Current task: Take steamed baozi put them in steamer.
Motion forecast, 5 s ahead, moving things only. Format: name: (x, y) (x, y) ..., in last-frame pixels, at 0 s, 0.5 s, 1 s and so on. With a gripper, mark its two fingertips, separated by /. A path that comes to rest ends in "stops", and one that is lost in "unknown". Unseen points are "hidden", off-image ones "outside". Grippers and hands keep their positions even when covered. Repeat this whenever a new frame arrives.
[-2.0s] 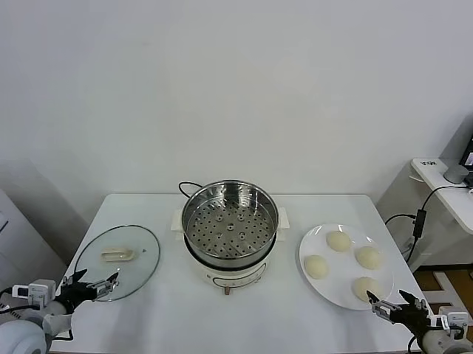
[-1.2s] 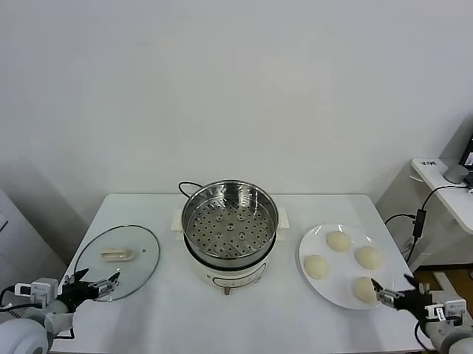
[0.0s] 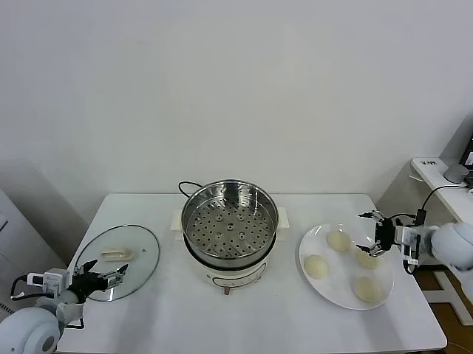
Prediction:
white baozi: (338, 240) (338, 240) (338, 240) (338, 240) (337, 237) (328, 210) (289, 176) (249, 173) (237, 186) (234, 195) (232, 204)
robot's left gripper: (110, 246)/(139, 250) (109, 242)/(138, 246) (109, 240)/(137, 245) (110, 241)/(139, 246) (111, 241)/(139, 245) (113, 240)/(141, 245) (115, 242)/(144, 247) (117, 243)/(145, 248) stops
robot's right gripper: (361, 211)/(360, 238) (352, 213)/(357, 239) (340, 219)/(348, 243) (339, 224)/(345, 241) (339, 223)/(344, 236) (325, 191)/(332, 204) (273, 156)/(285, 167) (240, 167)/(254, 175) (230, 187)/(244, 193) (231, 198)/(245, 203) (224, 199)/(246, 206)

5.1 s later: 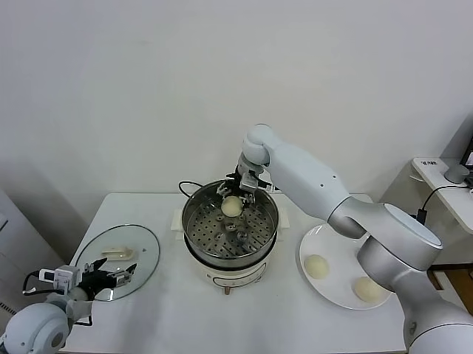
white baozi: (316, 266) (316, 266) (316, 266) (316, 266) (316, 266) (316, 266) (316, 266) (319, 247) (296, 207) (247, 192) (219, 204)
robot's right gripper: (223, 197)/(247, 204) (238, 179)/(264, 188) (285, 187)/(311, 203) (315, 211)/(331, 235) (317, 234)/(329, 258) (316, 247)/(325, 270) (319, 254)/(325, 268) (322, 234)/(328, 247) (296, 189)/(300, 202) (244, 181)/(246, 194) (221, 197)/(222, 210)

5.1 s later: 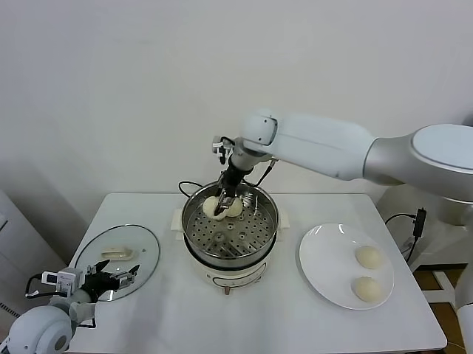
white baozi: (214, 208) (210, 217) (207, 222) stops
white baozi: (367, 289) (367, 289) (367, 289) (367, 289) (367, 289) (367, 289) (367, 289) (367, 289) (367, 286) (347, 270) (296, 242)
robot's right gripper: (220, 199)/(220, 212) (215, 209)/(215, 222) (214, 206)/(214, 225) (257, 185)/(261, 209) (320, 206)/(330, 231) (349, 237)/(363, 262) (361, 256)/(377, 283) (366, 268)/(380, 290) (369, 276)/(377, 289) (358, 235)/(366, 247) (297, 182)/(307, 192)

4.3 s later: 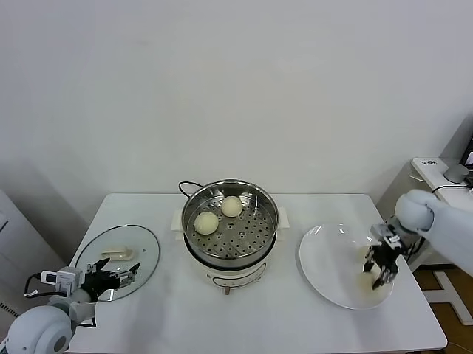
white baozi: (368, 281) (317, 253) (265, 225) (231, 219) (227, 239) (228, 247) stops
robot's right gripper: (368, 262)/(376, 275) (326, 196)/(335, 208) (255, 184)/(268, 192) (228, 217)/(243, 219) (224, 237)/(239, 237) (222, 247)/(245, 245) (233, 208)/(262, 211) (305, 182)/(331, 197) (359, 200)/(380, 222) (370, 221)/(388, 244) (371, 235)/(387, 259)

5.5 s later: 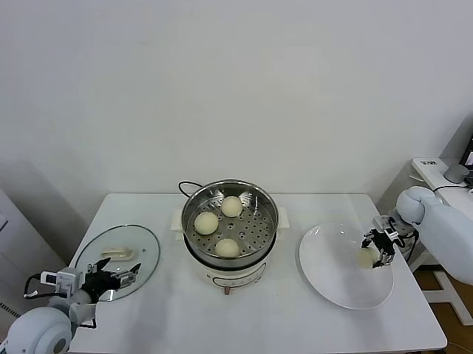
white baozi: (368, 257) (369, 254) (353, 223) (308, 196) (271, 195) (259, 208) (257, 221) stops
robot's left gripper: (122, 244)/(151, 249) (121, 243)/(150, 248) (120, 243)/(149, 248) (120, 243)/(149, 248) (119, 244)/(149, 248) (118, 244)/(147, 249) (117, 245)/(146, 250) (116, 246)/(146, 250) (114, 243)/(144, 247) (114, 239)/(144, 242) (111, 236)/(141, 240)
robot's right gripper: (368, 242)/(378, 259) (372, 242)/(378, 253) (355, 211)/(360, 222) (311, 182)/(314, 194) (275, 184)/(276, 196) (265, 199)/(265, 211) (264, 212)/(265, 224) (261, 200)/(261, 224) (272, 173)/(266, 195) (301, 145)/(284, 161) (336, 151)/(313, 160)

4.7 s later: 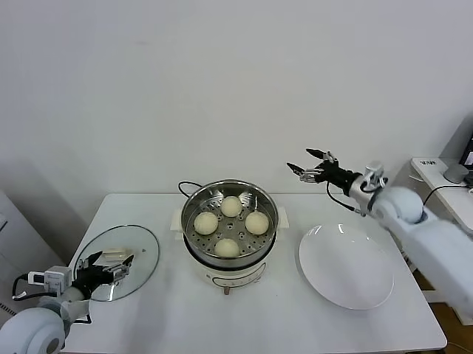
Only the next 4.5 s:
glass lid with cream handle: (117, 263) (117, 263) (117, 263) (117, 263) (117, 263) (117, 263) (115, 261) (107, 250) (108, 224) (141, 207)
robot's left gripper: (114, 238)/(144, 241) (107, 233)/(137, 239) (93, 223)/(120, 240) (106, 226)/(118, 245) (117, 230)/(123, 247) (121, 224)/(125, 241) (124, 220)/(127, 231) (120, 221)/(121, 223) (114, 188)/(114, 189) (148, 167)/(149, 168)
robot's right gripper: (314, 142)/(294, 155) (347, 166)/(323, 172) (369, 207)/(343, 208) (375, 222)/(348, 221) (375, 229)/(349, 228) (375, 235)/(349, 234) (377, 235)/(351, 234) (374, 235)/(348, 234) (375, 232)/(349, 231) (380, 228)/(353, 227)

